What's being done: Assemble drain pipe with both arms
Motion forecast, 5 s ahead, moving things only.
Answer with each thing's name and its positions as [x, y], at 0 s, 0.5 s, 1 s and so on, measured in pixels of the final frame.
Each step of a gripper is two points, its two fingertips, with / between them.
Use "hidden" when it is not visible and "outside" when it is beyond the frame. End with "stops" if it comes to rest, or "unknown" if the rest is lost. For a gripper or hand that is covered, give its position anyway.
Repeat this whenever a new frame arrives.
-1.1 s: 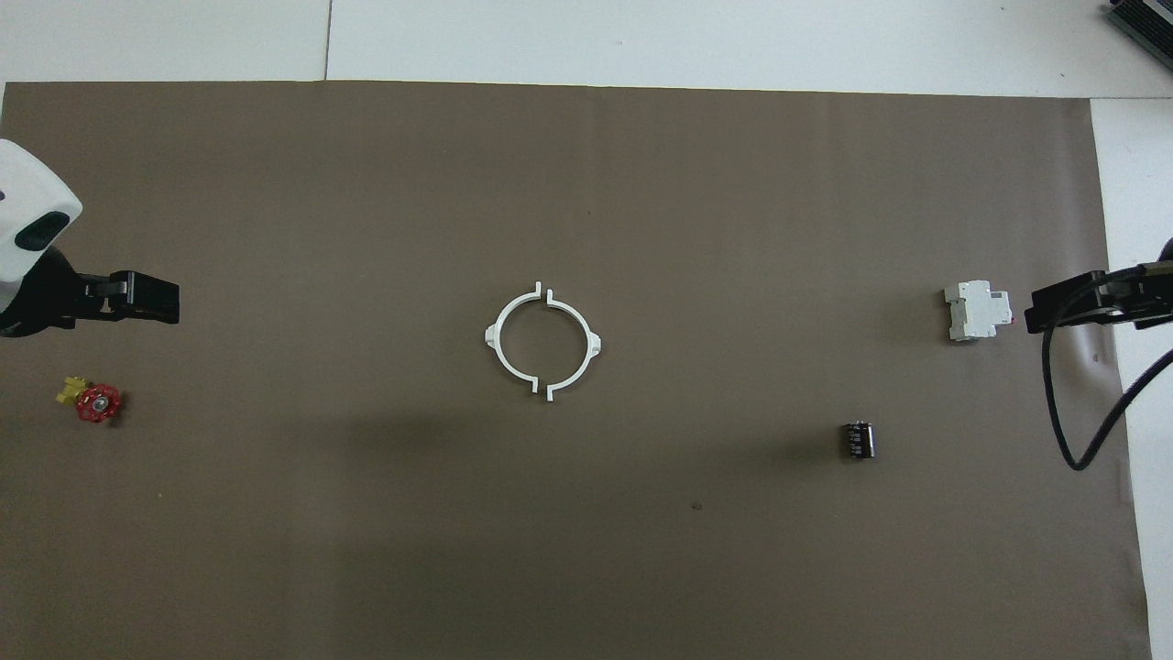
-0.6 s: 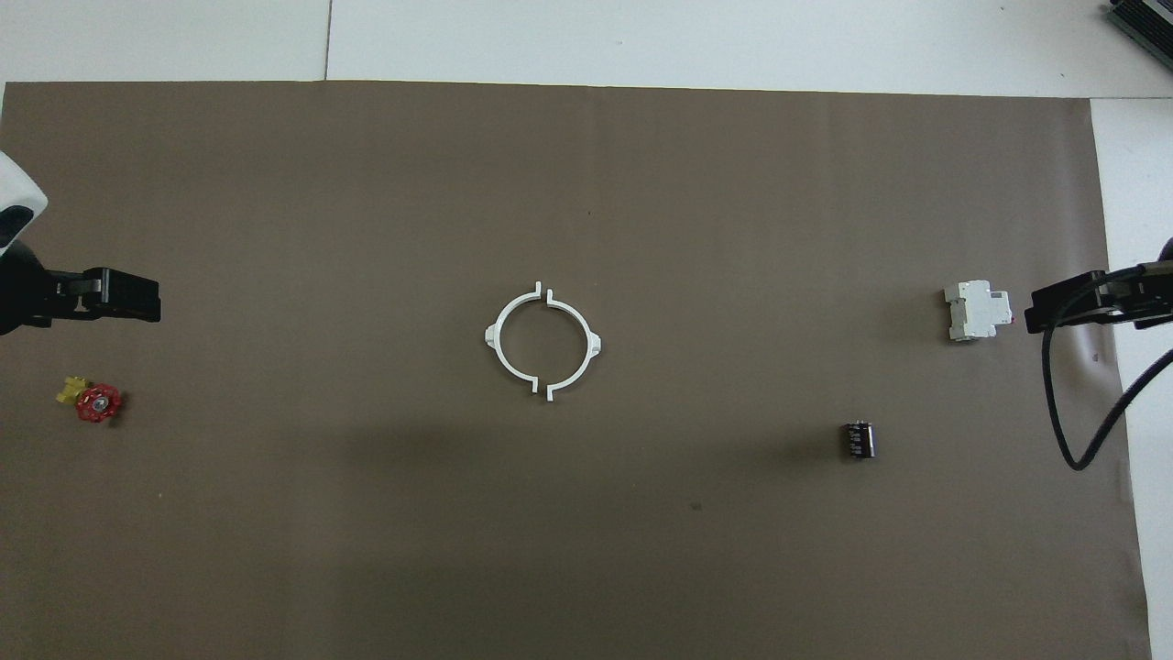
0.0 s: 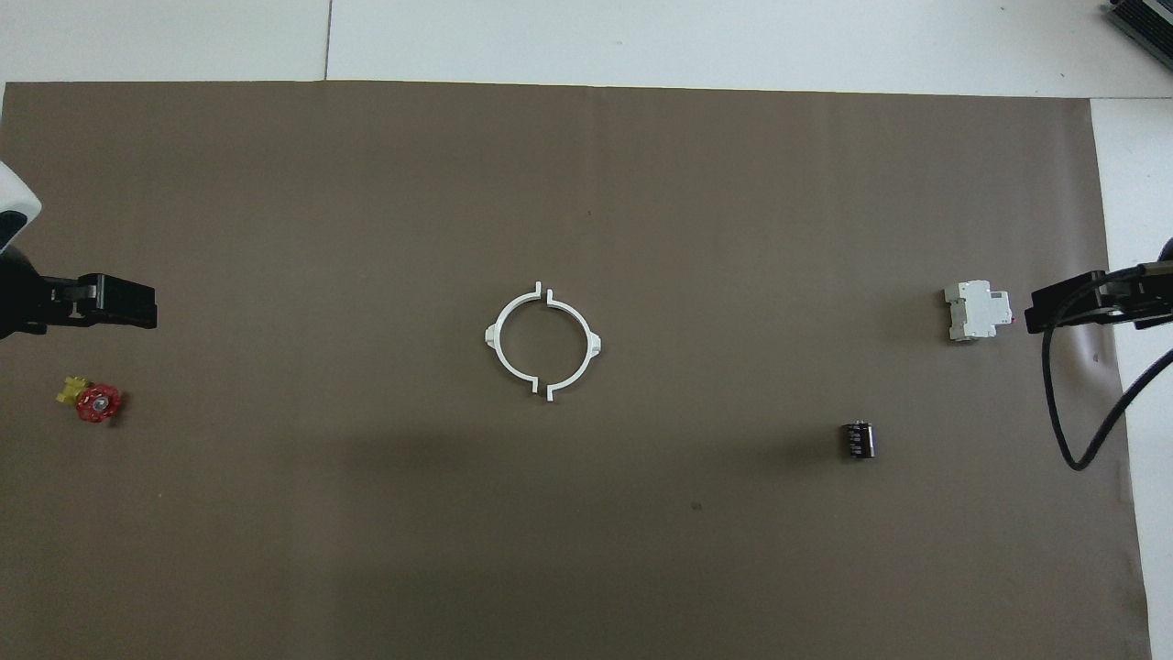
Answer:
robot's left gripper: [138, 313]/[33, 319] [121, 315]/[14, 316] [121, 317]/[14, 318] [110, 320]/outside [91, 314]/outside [98, 310]/outside [106, 310]/outside [104, 300]/outside [112, 301]/[1, 301] stops

